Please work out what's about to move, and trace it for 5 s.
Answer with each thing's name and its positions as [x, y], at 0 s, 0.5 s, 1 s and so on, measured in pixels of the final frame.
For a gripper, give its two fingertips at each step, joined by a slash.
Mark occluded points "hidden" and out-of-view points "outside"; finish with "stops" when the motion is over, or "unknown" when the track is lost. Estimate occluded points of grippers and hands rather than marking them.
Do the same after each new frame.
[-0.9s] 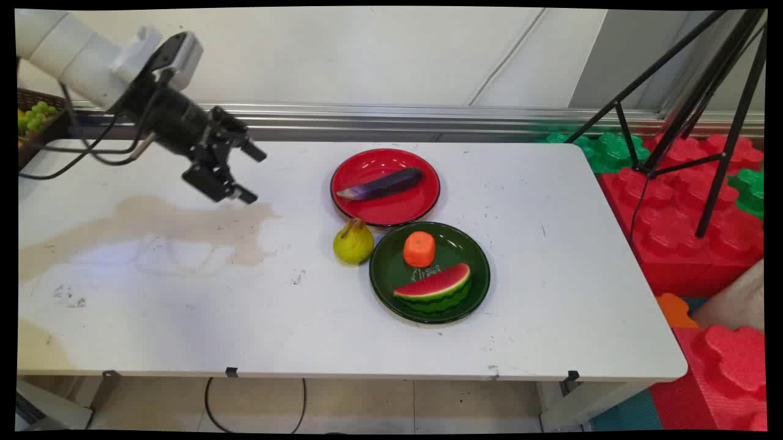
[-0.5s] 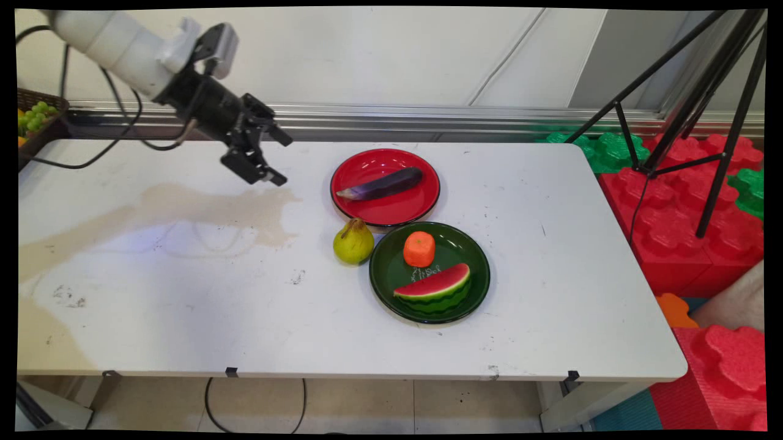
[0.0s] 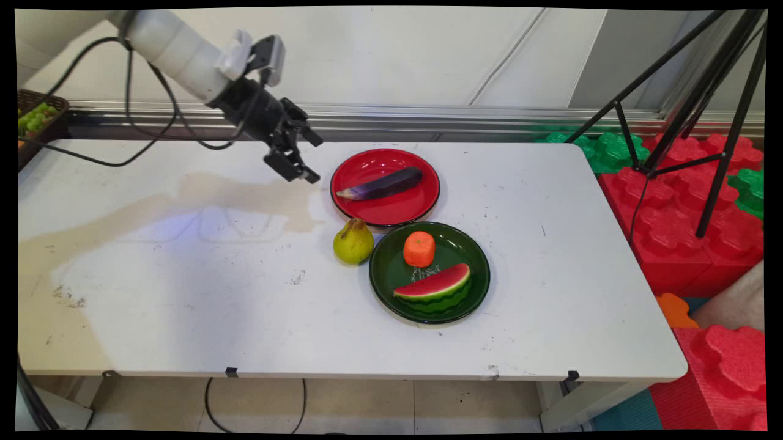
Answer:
purple eggplant: [383, 185] [383, 185] [383, 185] [383, 185] [384, 187] [384, 183] [378, 170] [364, 159] [338, 161] [299, 181] [275, 204]
black robot gripper: [317, 180]/[321, 142] [342, 191]/[343, 157] [359, 202]/[359, 170] [367, 205]/[364, 175] [369, 198]/[369, 181] [368, 191]/[368, 178] [360, 179]/[361, 168] [344, 169]/[346, 158] [316, 170]/[319, 158] [278, 190]/[282, 176] [254, 212]/[259, 197]

